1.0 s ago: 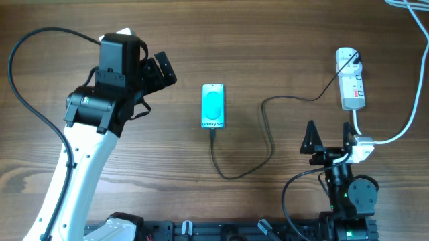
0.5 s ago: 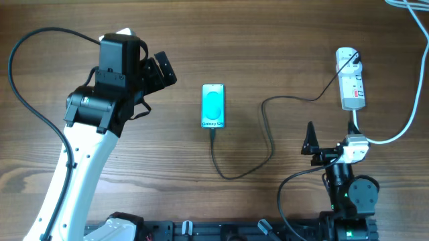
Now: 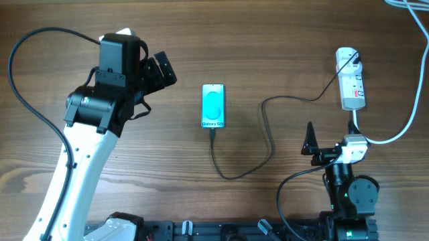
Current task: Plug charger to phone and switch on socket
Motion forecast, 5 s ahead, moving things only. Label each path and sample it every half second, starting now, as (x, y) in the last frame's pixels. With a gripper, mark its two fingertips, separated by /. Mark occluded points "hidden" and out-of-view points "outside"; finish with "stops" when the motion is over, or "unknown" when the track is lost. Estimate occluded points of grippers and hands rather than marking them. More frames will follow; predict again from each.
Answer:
robot's left gripper: (133, 77)/(169, 64) (133, 77)/(169, 64) (133, 77)/(169, 64) (133, 77)/(169, 64) (133, 77)/(169, 64) (126, 76)/(162, 62) (118, 117)/(153, 103) (125, 124)/(159, 119) (136, 127)/(169, 133) (126, 127)/(159, 130) (120, 123)/(153, 125)

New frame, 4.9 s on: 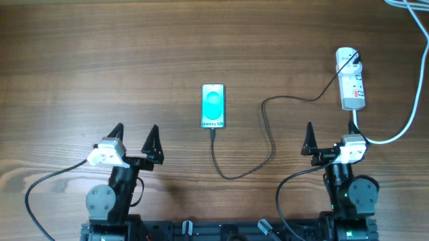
robot's left gripper: (123, 124)/(156, 126) (118, 123)/(151, 123) (117, 129)/(150, 127) (117, 128)/(153, 128) (117, 127)/(153, 129) (114, 128)/(150, 128) stops

